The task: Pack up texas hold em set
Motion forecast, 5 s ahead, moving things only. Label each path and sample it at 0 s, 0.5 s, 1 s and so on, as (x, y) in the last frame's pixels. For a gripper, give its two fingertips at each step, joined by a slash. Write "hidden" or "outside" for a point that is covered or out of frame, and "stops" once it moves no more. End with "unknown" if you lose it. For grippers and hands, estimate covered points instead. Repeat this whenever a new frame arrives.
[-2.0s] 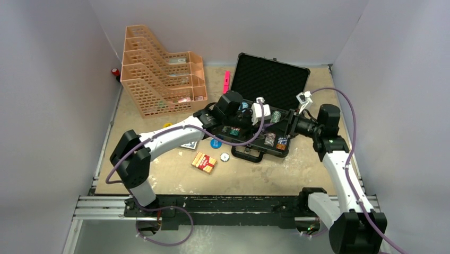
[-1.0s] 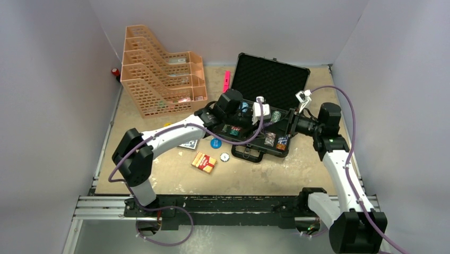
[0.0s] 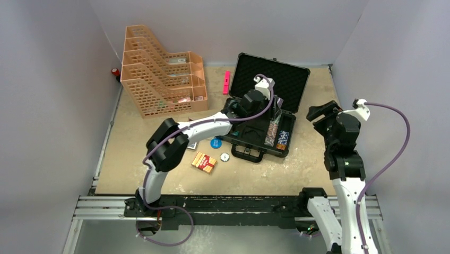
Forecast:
stack of purple poker chips: (278, 103) (288, 116) hidden hidden hidden (287, 122) stops
robot's left gripper: (274, 109)/(281, 111) (282, 119)/(290, 121) (284, 123)/(292, 124) (284, 127)/(293, 129) (283, 124)/(294, 127) (266, 106)/(277, 108) (207, 99)/(226, 103) (168, 95)/(188, 94) (160, 94)/(180, 90) stops
robot's right gripper: (312, 107)/(324, 117) (319, 111)/(329, 122) (318, 112)/(329, 124) (316, 113)/(327, 125) (314, 112)/(325, 125) (303, 114)/(312, 122) (270, 126)/(281, 130) (226, 142)/(239, 141) (219, 154)/(230, 151) (219, 158)/(229, 155) (221, 156)/(227, 155)

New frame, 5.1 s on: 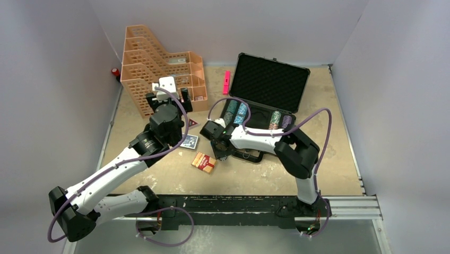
white poker chip: (224, 156) hidden hidden (249, 104) (249, 104) (248, 104) (261, 105) (277, 115) hidden hidden hidden
robot's left gripper: (162, 94)/(183, 91) (180, 95)/(199, 96) (220, 105)/(234, 107) (241, 104)/(249, 108) (245, 102)/(250, 104) (248, 101)/(249, 101) (258, 105)/(259, 106) (280, 116)/(280, 117) (287, 130)/(286, 131) (287, 128)/(287, 130) (285, 126)/(285, 132)
robot's right gripper: (221, 156)/(226, 154) (221, 119)/(227, 118) (243, 109)/(248, 111) (249, 99)/(254, 101) (248, 100)/(253, 103) (248, 99)/(252, 102) (272, 83)/(284, 91) (296, 100)/(304, 112) (296, 109)/(303, 120) stops

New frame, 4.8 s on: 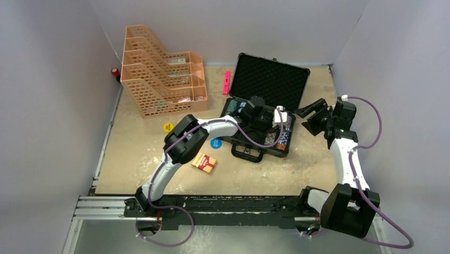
robot's left gripper: (285, 128)/(285, 131) (284, 126)/(284, 130) (275, 118)/(276, 124) (263, 123)/(265, 129) (262, 122)/(264, 128) (259, 113)/(262, 119) (212, 88)/(226, 91) (175, 118)/(193, 113) (174, 140)/(185, 128) (176, 144)/(184, 132) (177, 149)/(184, 135)
robot's right gripper: (296, 111)/(303, 122) (295, 113)/(301, 120) (289, 126)/(294, 130) (287, 130)/(291, 133) (287, 128)/(289, 130) (288, 125)/(293, 128) (271, 122)/(279, 125) (257, 128)/(265, 129) stops

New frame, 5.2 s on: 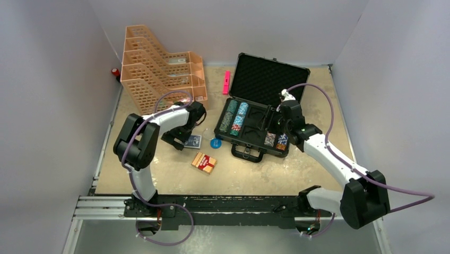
blue card deck: (191, 142) (193, 141) (196, 139) (204, 127) (214, 124) (216, 125) (214, 125) (218, 118) (243, 109) (258, 115) (258, 110)
robot's left gripper: (177, 149)/(185, 135) (182, 147)/(188, 135) (183, 145)/(189, 133) (193, 134)/(198, 120) (206, 131)/(210, 116) (207, 132)/(210, 117) (206, 132)/(210, 117) (198, 119)/(206, 105) (176, 95)/(191, 90) (174, 97)/(190, 96) (172, 97)/(188, 96)
robot's right gripper: (258, 124)/(267, 126) (259, 124)/(268, 126) (253, 123)/(262, 125) (222, 124)/(234, 123) (215, 116)/(226, 116) (216, 118)/(222, 118) (217, 121)/(220, 121) (220, 117)/(222, 117) (251, 107)/(253, 107) (263, 113)/(264, 114) (263, 108)/(265, 109)

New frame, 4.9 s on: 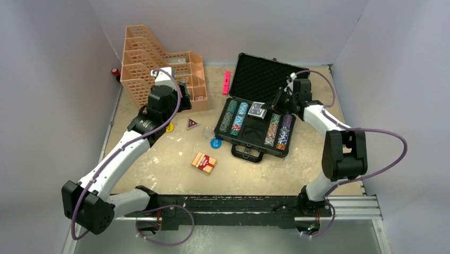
robot's right gripper: (263, 107)/(264, 108) (262, 109)/(264, 110) (264, 107)/(273, 112) (269, 106)/(276, 109) (262, 111)/(269, 113) (260, 107)/(269, 109) (243, 105)/(256, 105) (248, 108)/(256, 108) (251, 110)/(258, 110) stops

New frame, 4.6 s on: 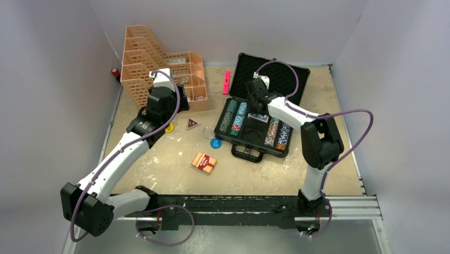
red and yellow card box: (204, 163) (204, 163) (204, 163) (204, 163) (204, 163) (211, 145) (220, 123) (226, 110) (226, 114) (226, 117) (235, 121)
robot's left gripper: (169, 98)/(185, 96) (169, 98)/(185, 96) (167, 98)/(183, 96) (160, 97)/(177, 92) (158, 98)/(174, 93) (156, 98)/(173, 93) (167, 99)/(183, 95) (207, 100)/(216, 96) (223, 113)/(226, 111) (221, 115)/(223, 114) (231, 118)/(234, 118)
robot's right gripper: (252, 110)/(259, 111) (251, 111)/(258, 111) (245, 114)/(257, 114) (207, 161)/(223, 151) (200, 169)/(213, 156) (201, 168)/(210, 158) (209, 143)/(220, 134) (226, 121)/(237, 112) (222, 123)/(231, 112) (220, 128)/(233, 112) (244, 104)/(263, 101)

